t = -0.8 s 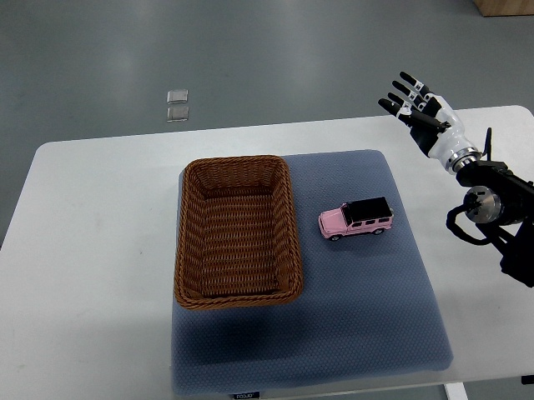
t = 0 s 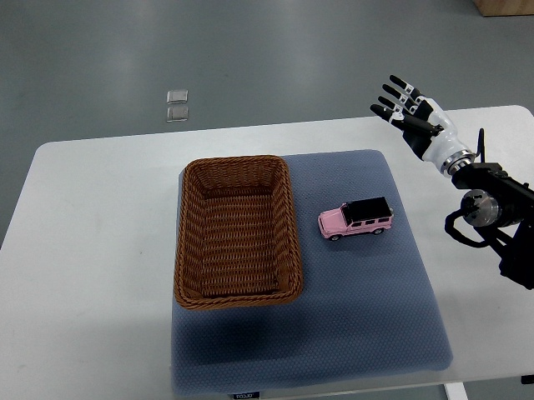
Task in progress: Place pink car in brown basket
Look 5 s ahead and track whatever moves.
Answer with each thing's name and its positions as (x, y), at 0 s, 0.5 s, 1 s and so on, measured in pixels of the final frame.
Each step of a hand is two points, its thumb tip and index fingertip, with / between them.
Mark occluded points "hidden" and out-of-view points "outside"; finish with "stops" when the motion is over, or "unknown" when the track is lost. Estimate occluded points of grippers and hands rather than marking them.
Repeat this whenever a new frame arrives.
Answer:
pink toy car: (356, 219) (356, 219) (356, 219) (356, 219) (356, 219) (356, 215) (349, 180) (296, 152) (233, 187) (238, 207) (245, 209)
white and black robot hand: (394, 122)/(392, 78) (370, 146)/(363, 96) (346, 171)/(334, 114) (353, 195)/(334, 143) (368, 218)/(341, 176) (375, 229)/(348, 192) (366, 195)/(346, 159) (318, 166)/(294, 128) (260, 196)/(227, 161) (260, 203)/(225, 161) (275, 152)/(261, 88)

